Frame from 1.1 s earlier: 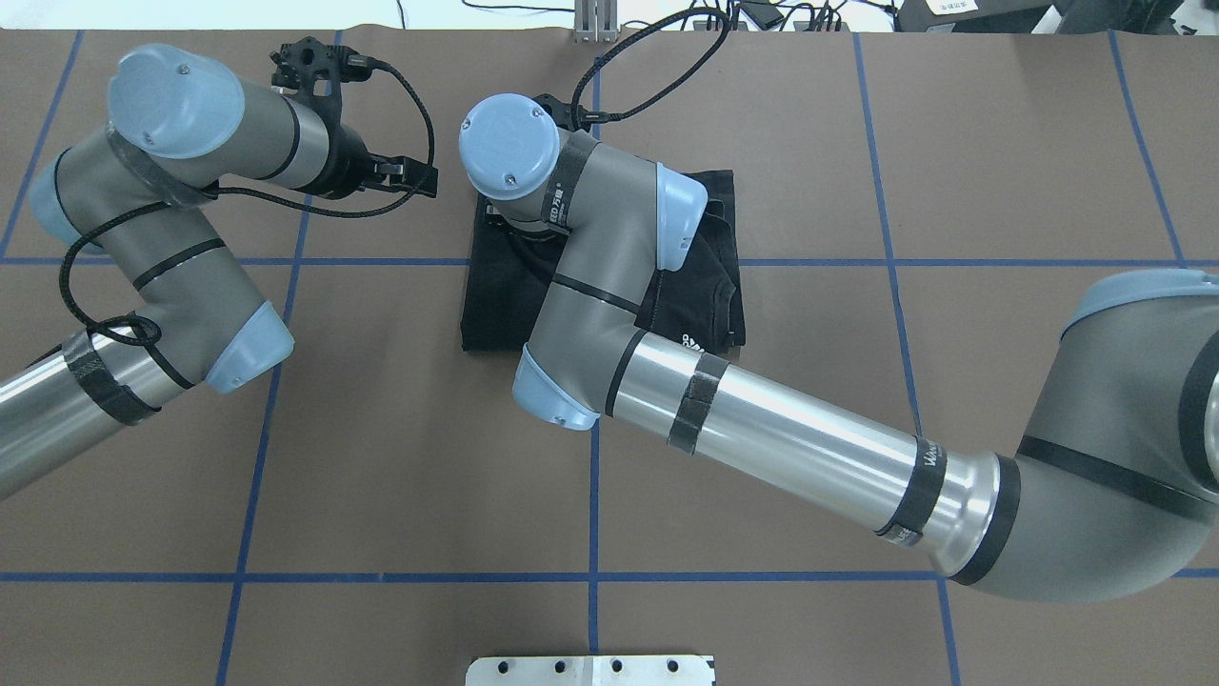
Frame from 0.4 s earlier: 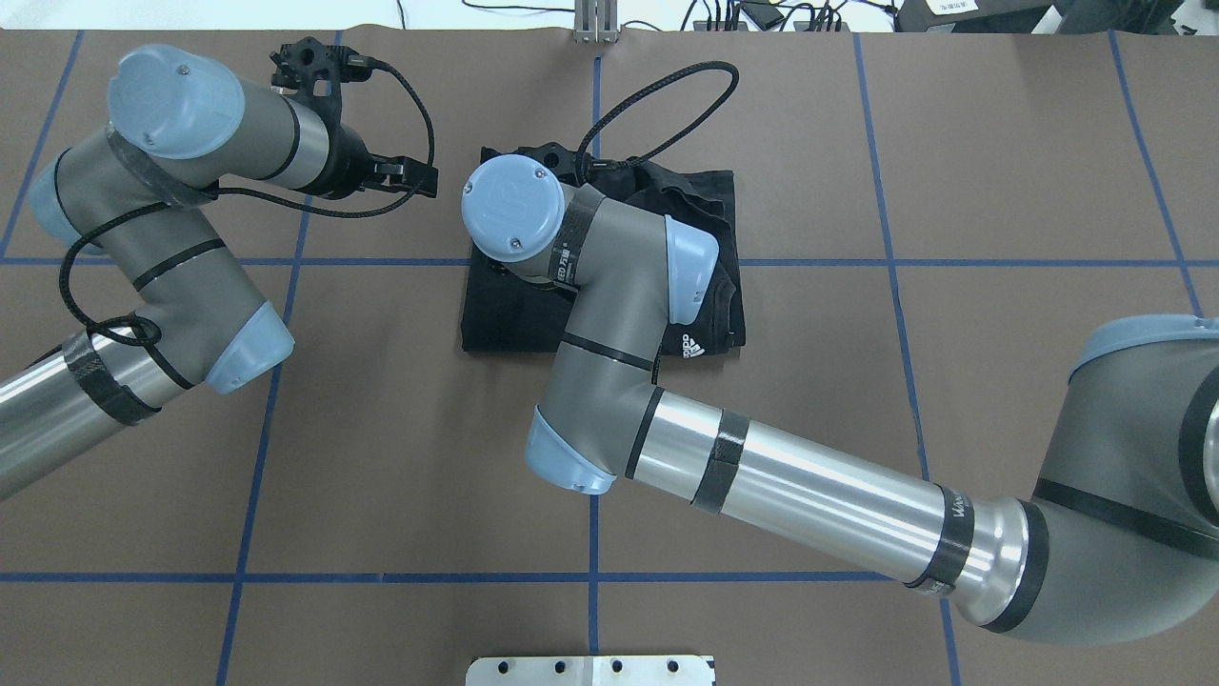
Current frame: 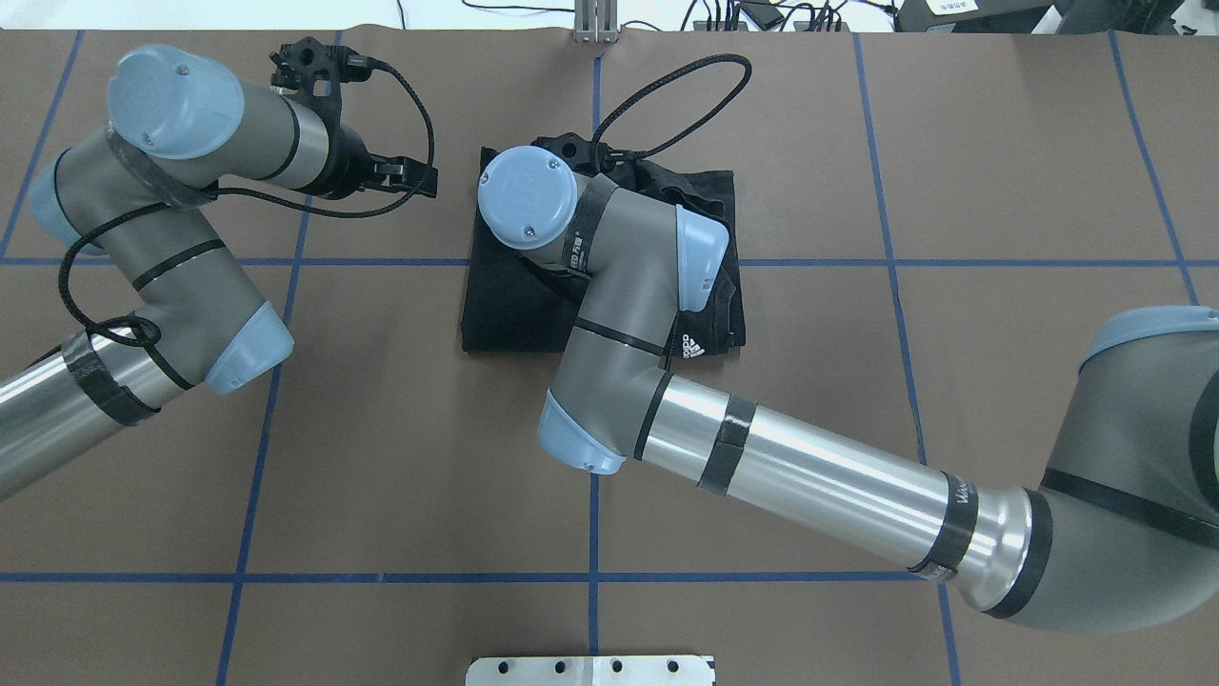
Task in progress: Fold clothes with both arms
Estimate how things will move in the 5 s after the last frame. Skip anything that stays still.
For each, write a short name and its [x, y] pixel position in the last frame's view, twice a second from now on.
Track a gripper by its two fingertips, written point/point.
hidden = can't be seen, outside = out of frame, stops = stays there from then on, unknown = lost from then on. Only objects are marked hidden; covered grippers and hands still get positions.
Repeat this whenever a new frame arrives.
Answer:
robot's left gripper: [368, 183]/[433, 189] [352, 193]/[417, 200] [348, 195]/[414, 201] [295, 202]/[363, 214] [113, 184]/[189, 214] outside outside outside stops
robot's right gripper: [574, 263]/[596, 265] [631, 209]/[631, 209] [668, 151]/[669, 151] [697, 158]/[754, 158] [913, 201]/[989, 184] [1188, 254]/outside outside outside outside outside outside

